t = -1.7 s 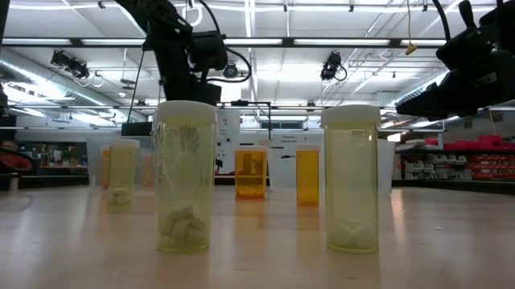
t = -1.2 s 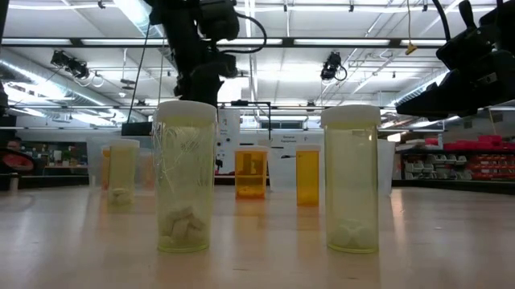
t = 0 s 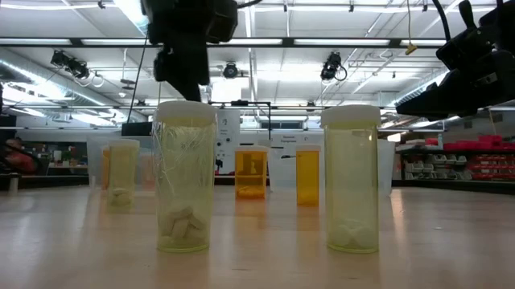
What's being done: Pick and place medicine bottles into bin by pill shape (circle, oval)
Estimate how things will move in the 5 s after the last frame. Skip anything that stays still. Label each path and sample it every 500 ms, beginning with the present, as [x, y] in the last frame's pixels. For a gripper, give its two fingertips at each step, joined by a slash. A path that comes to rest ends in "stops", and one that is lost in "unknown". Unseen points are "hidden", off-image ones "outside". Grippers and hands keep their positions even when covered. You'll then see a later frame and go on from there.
pale yellow pill bottle: [122, 173] [122, 173] [122, 173] [122, 173] [122, 173] [139, 172] hidden hidden hidden [306, 70] [323, 87]
robot's left gripper: [196, 104]/[203, 84] [93, 104]/[94, 90] [66, 146]/[64, 143] [97, 170]/[103, 172] [109, 182]/[113, 185] [131, 182]/[135, 182] [168, 180]/[174, 177] [246, 123]/[254, 113] [291, 80]/[298, 70] [309, 80]/[315, 72] [324, 95]/[331, 90]

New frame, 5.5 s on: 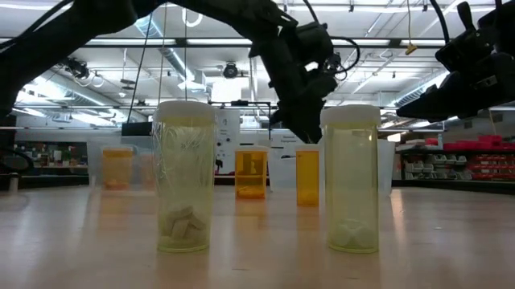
pale yellow pill bottle: [315, 144] [295, 158] [282, 166] stops
slim orange pill bottle: [307, 175] [307, 175] [307, 175] [307, 175] [307, 175] [307, 175] [307, 175] [307, 175] [307, 175] [307, 175] [311, 161]
robot's left gripper: [315, 148]/[321, 145] [301, 169]/[306, 168] [288, 171]/[293, 171] [284, 171]/[289, 171] [291, 158]/[298, 157] [310, 128]/[312, 124] [320, 119]/[319, 111] [321, 125]/[318, 120] [309, 173]/[302, 178] [314, 181]/[311, 185] [316, 167]/[314, 169]

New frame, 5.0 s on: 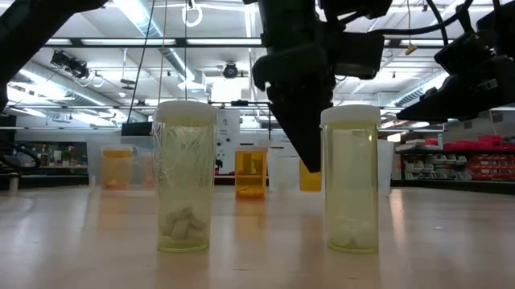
slim orange pill bottle: [311, 161] [308, 125] [296, 124] [306, 128] [316, 142] hidden hidden hidden hidden hidden hidden
robot's left gripper: [316, 167]/[314, 169] [312, 134]/[312, 133] [294, 132]/[294, 133] [312, 131]/[315, 132] [314, 150]/[319, 151] [325, 148]/[331, 147] [318, 152]/[325, 151] [320, 170]/[327, 170] [317, 173]/[326, 174] [318, 158]/[330, 158] [311, 139]/[319, 137]

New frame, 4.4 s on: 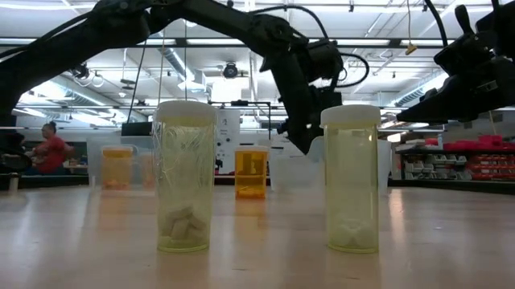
scratched yellow pill bottle: [185, 177] [185, 177] [185, 177] [185, 177] [185, 177] [185, 177] [185, 177] [185, 177] [167, 159] [224, 120] [273, 112]
robot's left gripper: [316, 162]/[328, 162] [312, 141]/[321, 140] [306, 126]/[312, 118] [312, 103]/[313, 84] [210, 104]/[198, 78] [152, 102]/[129, 72] [171, 144]/[156, 124] [184, 145]/[180, 134] [160, 137]/[156, 123] [217, 98]/[222, 84] [269, 103]/[276, 94]

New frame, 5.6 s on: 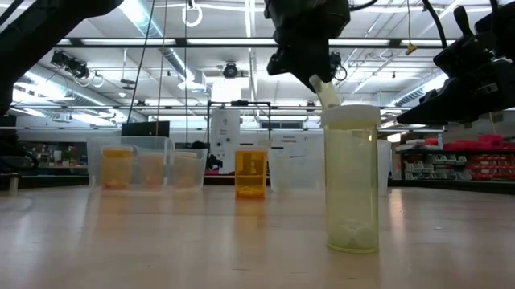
robot's left gripper: [316, 91]/[324, 82] [318, 97]/[326, 92] [336, 132]/[345, 129] [338, 158]/[347, 156] [333, 160]/[343, 158] [331, 164]/[341, 162] [330, 167]/[342, 164] [320, 177]/[333, 177] [318, 180]/[327, 180] [316, 191]/[324, 192] [319, 189]/[324, 190]

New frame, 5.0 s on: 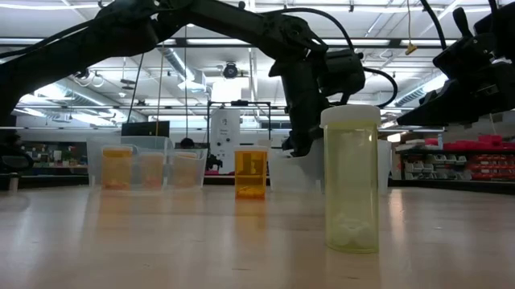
scratched yellow pill bottle: hidden [320, 144] [318, 100] [340, 75] [362, 51] [379, 31] hidden hidden hidden hidden hidden
robot's left gripper: [319, 189]/[324, 190] [322, 152]/[327, 151] [322, 107]/[321, 105] [324, 88]/[321, 86] [333, 72]/[328, 70] [398, 22]/[399, 20] outside outside outside outside outside
robot's right gripper: [401, 121]/[397, 123] [401, 121]/[397, 123] [401, 121]/[397, 123] [401, 121]/[397, 123] [394, 113]/[392, 115] [389, 88]/[386, 94] [381, 29]/[381, 33] [388, 1]/[389, 3] outside outside outside

